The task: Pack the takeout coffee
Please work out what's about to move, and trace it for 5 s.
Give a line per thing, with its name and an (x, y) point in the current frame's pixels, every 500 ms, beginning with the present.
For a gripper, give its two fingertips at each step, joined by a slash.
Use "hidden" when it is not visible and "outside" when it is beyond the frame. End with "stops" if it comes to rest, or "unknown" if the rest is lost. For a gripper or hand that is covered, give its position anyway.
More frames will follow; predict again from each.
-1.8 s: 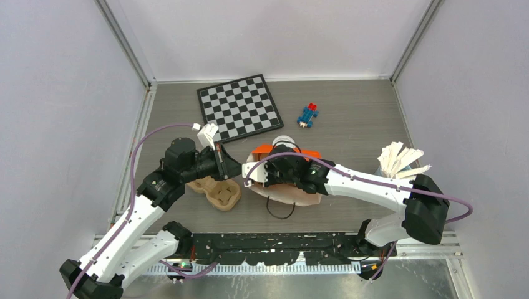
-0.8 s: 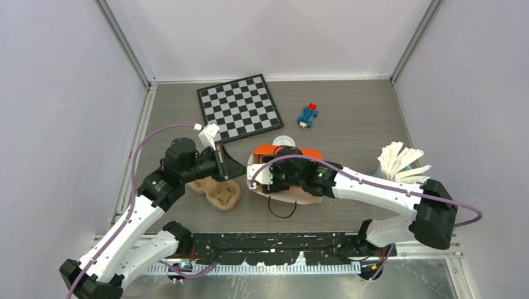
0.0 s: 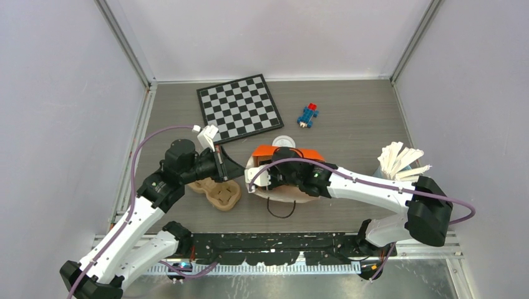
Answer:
orange paper bag: (285, 174) (284, 176) (285, 176) (287, 175) (287, 174) (288, 168) (291, 161) (294, 154) (296, 149) (297, 154) (299, 166)
brown coffee cup with white lid: hidden hidden hidden (271, 164) (271, 163) (274, 157) (281, 153) (286, 144) (290, 135) (292, 130) (293, 125)
robot's left gripper: (247, 170)/(248, 170) (247, 171)/(248, 171) (248, 170)/(248, 170) (248, 171)/(249, 171) (249, 169)/(250, 169) (250, 156)/(251, 156) (252, 151)/(253, 151) (256, 151)/(257, 151) (261, 145)/(261, 144) stops
robot's right gripper: (271, 173)/(270, 163) (271, 172)/(270, 167) (272, 172)/(271, 167) (275, 172)/(274, 167) (275, 171)/(274, 167) (275, 167)/(274, 162) (284, 162)/(284, 158) (287, 153)/(288, 149) (291, 144)/(292, 139) (294, 139)/(296, 135) (294, 132)/(296, 127)

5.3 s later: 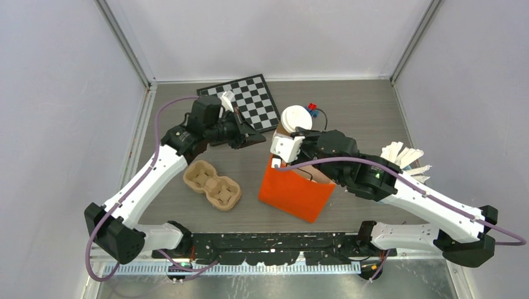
orange paper bag: (299, 173) (301, 181) (303, 189) (303, 191) (303, 192) (303, 191) (306, 173) stops
brown coffee cup with white lid: (293, 123) (295, 129) (292, 137) (292, 138) (293, 138) (295, 137) (305, 124) (298, 127) (292, 125) (285, 120) (258, 121)
robot's left gripper: (264, 139)/(265, 139) (260, 148)/(263, 146) (260, 146)/(268, 141) (264, 153)/(271, 148) (270, 159)/(278, 155) (274, 156)/(275, 156) (280, 138)/(281, 138) (283, 135)/(283, 135) (281, 134)/(285, 133) (261, 125)/(276, 119) (197, 135)/(220, 124)
robot's right gripper: (294, 132)/(296, 128) (298, 138)/(299, 133) (295, 147)/(296, 142) (295, 148)/(297, 143) (296, 147)/(297, 142) (297, 146)/(299, 141) (307, 132)/(309, 127) (304, 133)/(306, 128) (303, 129)/(306, 125) (298, 125)/(301, 120) (264, 125)/(265, 120)

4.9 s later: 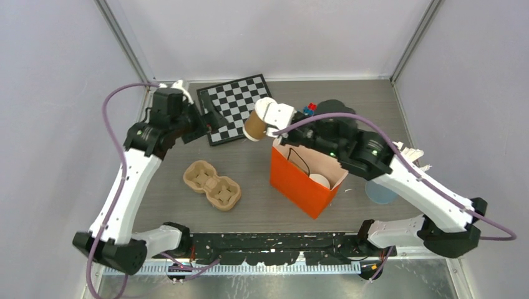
orange paper bag: (308, 174) (309, 171) (311, 168) (314, 166) stops
brown coffee cup with white lid: (260, 120) (241, 135) (239, 147) (240, 152) stops
robot's left gripper: (204, 132)/(227, 121) (166, 159)/(192, 146) (152, 162)/(179, 148) (154, 161)/(182, 148) (164, 150)/(193, 140) (209, 142)/(235, 141) (226, 143)/(249, 150) (224, 147)/(246, 154) (229, 145)/(249, 153) stops
robot's right gripper: (270, 123)/(272, 118) (238, 143)/(238, 139) (236, 154)/(236, 150) (238, 163)/(238, 152) (229, 159)/(235, 136) (254, 143)/(275, 120) (290, 136)/(317, 121) stops

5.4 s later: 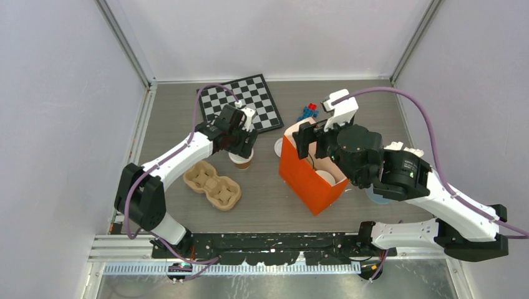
brown coffee cup with white lid: (241, 155) (251, 153) (249, 154) (250, 154) (250, 154) (250, 155) (250, 156) (247, 157) (241, 143) (240, 141) (240, 136)
robot's left gripper: (233, 146)/(249, 154) (233, 142)/(250, 150) (235, 142)/(255, 152) (239, 144)/(258, 155) (241, 144)/(258, 154) (242, 144)/(259, 154) (244, 145)/(259, 156) (241, 146)/(256, 156) (234, 131)/(250, 142) (233, 129)/(249, 141) (233, 124)/(249, 136)
robot's right gripper: (295, 133)/(323, 122) (335, 137)/(360, 142) (333, 146)/(361, 153) (335, 146)/(362, 153) (333, 145)/(360, 151) (335, 146)/(362, 153) (339, 147)/(366, 156) (334, 154)/(359, 163) (336, 168)/(353, 177) stops

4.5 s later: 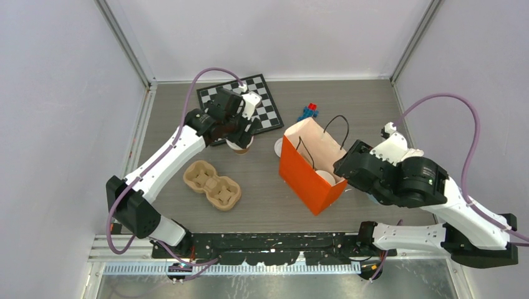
orange paper bag: (316, 166) (314, 165) (314, 165) (314, 165) (300, 166) (286, 168) (285, 171) (284, 173) (284, 175) (283, 177) (279, 175)
brown coffee cup with white lid: (240, 141) (240, 136) (240, 135) (239, 133) (241, 130) (247, 130) (260, 142) (272, 154) (272, 164) (271, 172) (268, 166)
second white-lidded cup: (323, 182) (322, 181) (322, 181) (322, 181) (312, 179) (301, 177) (298, 178) (296, 178) (296, 180) (295, 182) (291, 179)
robot's left gripper: (232, 129)/(249, 141) (233, 124)/(249, 136) (232, 123)/(249, 136) (232, 122)/(249, 133) (228, 112)/(248, 123) (233, 117)/(250, 131) (254, 129)/(266, 148) (264, 140)/(273, 161) (266, 148)/(273, 170) (266, 158)/(272, 181) (263, 152)/(270, 175)
robot's right gripper: (335, 164)/(353, 174) (334, 168)/(351, 178) (335, 166)/(352, 177) (340, 176)/(343, 177) (326, 173)/(329, 173) (314, 172)/(316, 171) (312, 170)/(315, 169) (311, 158)/(325, 157) (315, 156)/(326, 157) (316, 152)/(319, 152) (311, 148)/(311, 148)

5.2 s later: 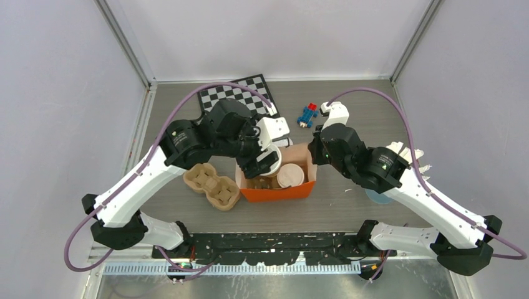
orange paper bag: (277, 174) (275, 172) (274, 174) (277, 179) (279, 185) (279, 184) (279, 183) (278, 182) (279, 184) stops
brown coffee cup with white lid: (268, 162) (269, 163) (264, 175) hidden hidden hidden hidden hidden hidden hidden hidden
robot's left gripper: (262, 146)/(270, 169) (263, 147)/(270, 171) (261, 158)/(267, 183) (263, 164)/(268, 189) (265, 172)/(270, 197) (266, 167)/(270, 192) (263, 169)/(266, 193) (256, 171)/(260, 195) (262, 172)/(266, 196) (263, 176)/(267, 199) (264, 177)/(268, 201)
robot's right gripper: (311, 146)/(311, 146) (307, 145)/(307, 145) (308, 149)/(309, 149) (307, 154)/(307, 154) (309, 159)/(309, 159) (310, 153)/(311, 153) (305, 155)/(305, 155) (305, 157)/(305, 157) (308, 161)/(309, 160) (314, 169)/(317, 168) (313, 174)/(319, 171)

